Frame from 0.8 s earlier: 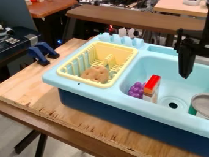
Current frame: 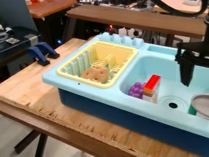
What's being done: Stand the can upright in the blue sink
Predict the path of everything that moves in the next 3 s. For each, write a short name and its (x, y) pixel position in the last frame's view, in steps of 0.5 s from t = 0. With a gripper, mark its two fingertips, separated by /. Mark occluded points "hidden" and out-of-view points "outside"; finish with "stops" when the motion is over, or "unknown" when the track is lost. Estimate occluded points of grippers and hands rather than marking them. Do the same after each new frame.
tin can with green and white label: (202, 112) (202, 112) (202, 112) (202, 111) (202, 111) (201, 104) (202, 95)
black robot gripper: (187, 86)/(208, 94) (188, 100)/(208, 108) (179, 105)/(208, 114) (182, 106)/(208, 114) (183, 105)/(208, 112) (187, 94)/(208, 99) (193, 81)/(208, 84)

